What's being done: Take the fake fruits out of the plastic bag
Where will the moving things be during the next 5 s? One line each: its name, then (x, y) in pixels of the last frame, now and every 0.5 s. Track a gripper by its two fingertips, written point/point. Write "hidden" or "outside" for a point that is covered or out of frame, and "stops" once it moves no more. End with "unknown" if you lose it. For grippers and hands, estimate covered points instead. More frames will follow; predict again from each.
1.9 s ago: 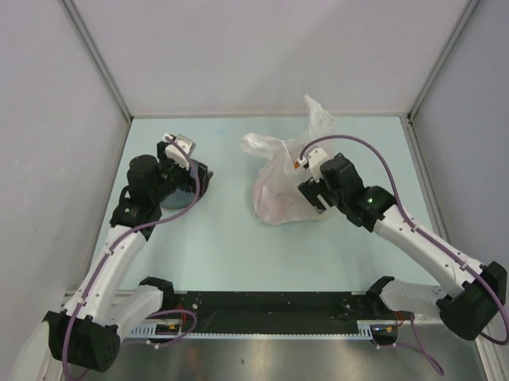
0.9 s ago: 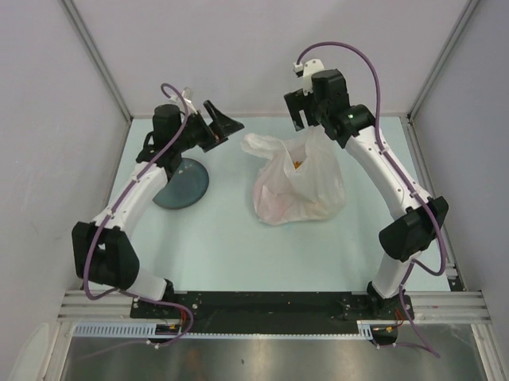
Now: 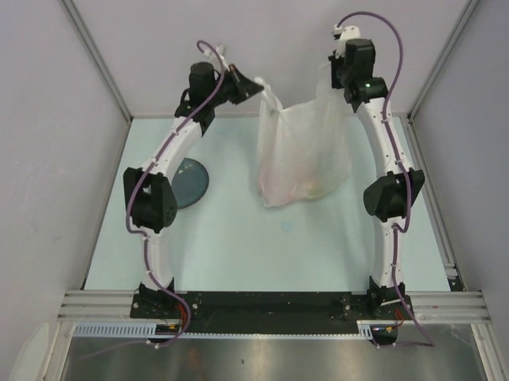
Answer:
white plastic bag: (305, 145) (296, 93) (297, 153) (297, 156) (297, 156) (297, 156) (297, 156) (297, 156) stops
dark blue plate: (179, 183) (179, 183) (179, 183) (179, 183) (179, 183) (181, 181) (197, 176) (239, 194) (276, 223) (314, 253) (326, 252)
fake pineapple: hidden (297, 91) (301, 170) (303, 175) (303, 175) (303, 175) (303, 175) (303, 175) stops
robot's left gripper: (262, 87)/(262, 87) (258, 74)/(258, 74) (229, 162)/(247, 164) (143, 169)/(162, 155) (146, 194)/(155, 179) (159, 200)/(161, 194) (178, 189)/(178, 189) (213, 203)/(213, 203) (253, 235)/(253, 235) (290, 242)/(290, 242) (296, 230)/(305, 226)
robot's right gripper: (336, 74)/(336, 74) (346, 85)/(346, 85) (329, 174)/(349, 173) (327, 160)/(349, 155) (325, 169)/(346, 164) (323, 174)/(343, 169) (321, 174)/(341, 168) (323, 171)/(343, 165) (321, 172)/(341, 166) (327, 172)/(346, 166) (327, 174)/(346, 169)

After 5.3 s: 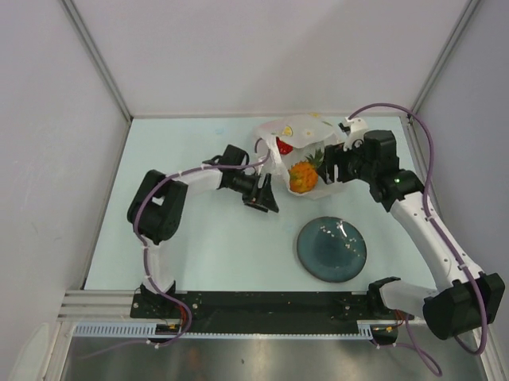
fake pineapple: (307, 173) (305, 174) (305, 174) (305, 171) (305, 164) (305, 156) (305, 156) (301, 164) (296, 168) (290, 165) (286, 164)
round green fruit: hidden hidden hidden hidden hidden hidden hidden (313, 141) (315, 162) (320, 172) (318, 171)
red fruit: (284, 147) (284, 147) (284, 147) (284, 147) hidden hidden hidden (283, 145) (279, 146) (269, 146) (269, 146)
robot's left gripper: (269, 211)/(279, 211) (233, 226)/(245, 227) (252, 151)/(263, 162) (277, 154)/(285, 158) (282, 161)/(282, 161) (285, 168)/(285, 168) (285, 163)/(285, 163) (286, 158)/(286, 158) (282, 159)/(282, 159) (244, 155)/(244, 155) (244, 162)/(244, 162)
robot's right gripper: (317, 170)/(336, 164) (305, 167)/(321, 162) (308, 163)/(320, 163) (307, 166)/(320, 169) (312, 164)/(330, 172) (301, 141)/(317, 152) (312, 143)/(313, 144) (302, 156)/(302, 156) (302, 163)/(309, 163) (272, 148)/(281, 142) (268, 148)/(278, 141)

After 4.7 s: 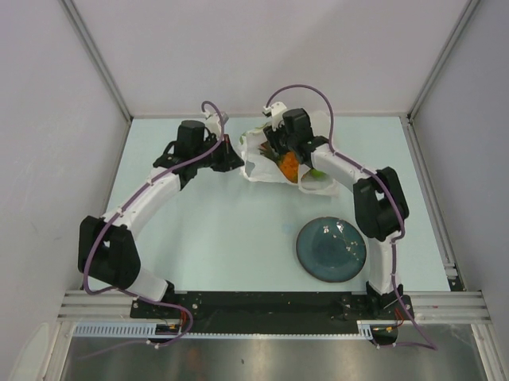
fake pineapple: (285, 164) (287, 164) (291, 165) (294, 168) (302, 191) (321, 222) (335, 231) stops
red fruit: (269, 146) (269, 146) (271, 146) (278, 147) (282, 148) stops
robot's left gripper: (243, 162)/(243, 162) (244, 162)/(244, 162) (245, 159)/(245, 159) (247, 154)/(247, 154) (254, 149)/(254, 149) (254, 145)/(254, 145) (253, 144)/(253, 144) (253, 145)/(253, 145) (256, 132)/(268, 138) (258, 177)/(269, 190) (262, 174)/(272, 192)
robot's right gripper: (270, 146)/(278, 140) (269, 150)/(279, 143) (280, 151)/(280, 151) (296, 138)/(296, 138) (297, 162)/(297, 162) (315, 208)/(315, 208) (331, 211)/(331, 211) (337, 208)/(337, 208) (337, 211)/(337, 209) (337, 211)/(339, 206) (346, 196)/(349, 187)

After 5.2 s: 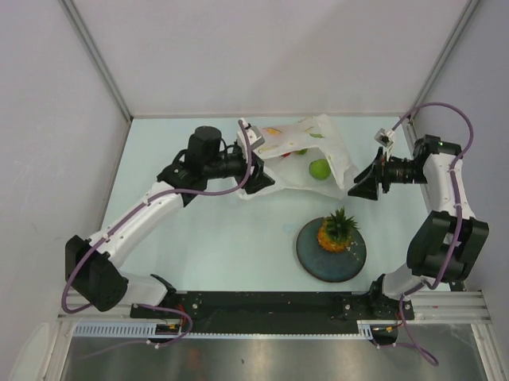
round green fruit: (320, 169) (320, 169) (321, 169) (321, 169) (319, 167) (313, 162) (291, 176) (283, 231) (299, 229) (307, 228) (311, 229)
robot's left gripper: (264, 164)/(275, 181) (293, 177)/(301, 191) (307, 161)/(326, 169) (308, 158)/(328, 161) (313, 172)/(331, 174) (313, 175)/(324, 179) (284, 170)/(291, 182) (279, 224)/(280, 241) (296, 220)/(295, 237) (298, 226)/(302, 240) (302, 230)/(310, 241)
robot's right gripper: (349, 192)/(354, 181) (341, 175)/(356, 159) (332, 162)/(352, 152) (340, 162)/(362, 156) (347, 164)/(368, 160) (346, 172)/(367, 168) (334, 175)/(355, 169) (335, 173)/(356, 168) (339, 175)/(360, 171) stops

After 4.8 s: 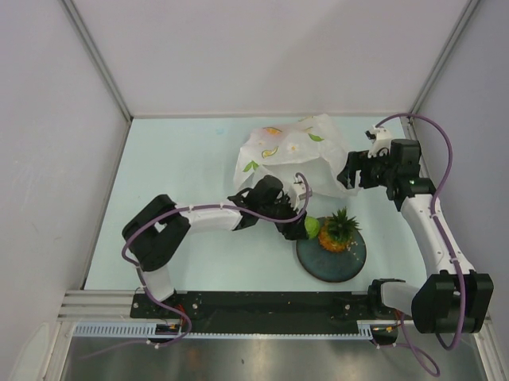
white plastic bag: (294, 157) (294, 157) (294, 157) (294, 157) (294, 157) (294, 157) (294, 157) (288, 146) (267, 152) (258, 161) (260, 161)
round green fruit: (309, 228) (312, 230) (314, 240) (316, 252) (325, 261) (339, 264) (340, 265) (335, 264) (329, 263) stops
orange-green mango: hidden hidden hidden hidden hidden hidden hidden (285, 141) (267, 157) (261, 162) (263, 164)
red fruit: hidden hidden hidden hidden hidden hidden hidden (264, 140) hidden (235, 160) (233, 163)
robot's left gripper: (301, 225)/(309, 237) (303, 230)/(311, 241) (302, 225)/(314, 242) (298, 202)/(306, 224) (286, 165)/(287, 167) (266, 154)/(281, 169) (232, 157)/(254, 170) (241, 168)/(241, 168) (220, 151)/(220, 151) (183, 154)/(204, 168) (256, 142)/(267, 160)
robot's right gripper: (339, 176)/(359, 173) (338, 177)/(359, 173) (338, 177)/(359, 173) (336, 175)/(356, 171) (348, 167)/(370, 165) (328, 179)/(349, 166) (322, 187)/(341, 172) (338, 157)/(338, 157) (296, 145)/(296, 145) (292, 158)/(292, 158) (291, 142)/(291, 142)

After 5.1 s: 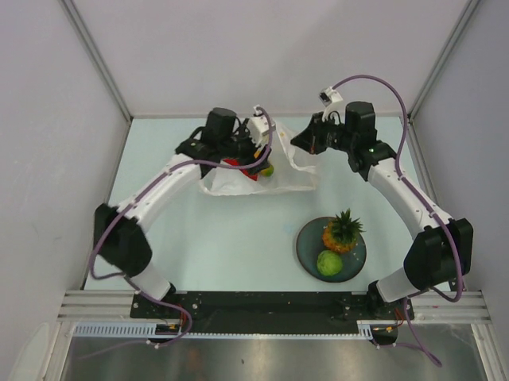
white plastic bag: (261, 161) (262, 161) (258, 162) (257, 162) (257, 163) (261, 167) (260, 170) (258, 172) (258, 175) (257, 177) (256, 181)
orange-green mango: (263, 164) (263, 166) (262, 166) (264, 167) (267, 167) (264, 166) (254, 171) (239, 169) (274, 180) (299, 171) (265, 176)
robot's left gripper: (258, 148)/(270, 164) (254, 145)/(274, 156) (253, 151)/(275, 156) (252, 155)/(271, 159) (263, 157)/(276, 161) (261, 141)/(273, 149) (253, 159)/(262, 169) (240, 153)/(246, 167) (278, 161)/(279, 177) (313, 138)/(321, 146) (261, 167)/(271, 172)
robot's right gripper: (291, 141)/(291, 141) (293, 138)/(293, 138) (295, 138)/(295, 138) (295, 139)/(295, 139) (303, 135)/(303, 135) (305, 136)/(305, 136) (305, 140)/(305, 140) (309, 139)/(309, 139) (323, 137)/(323, 137) (357, 138)/(357, 138) (375, 149)/(375, 149)

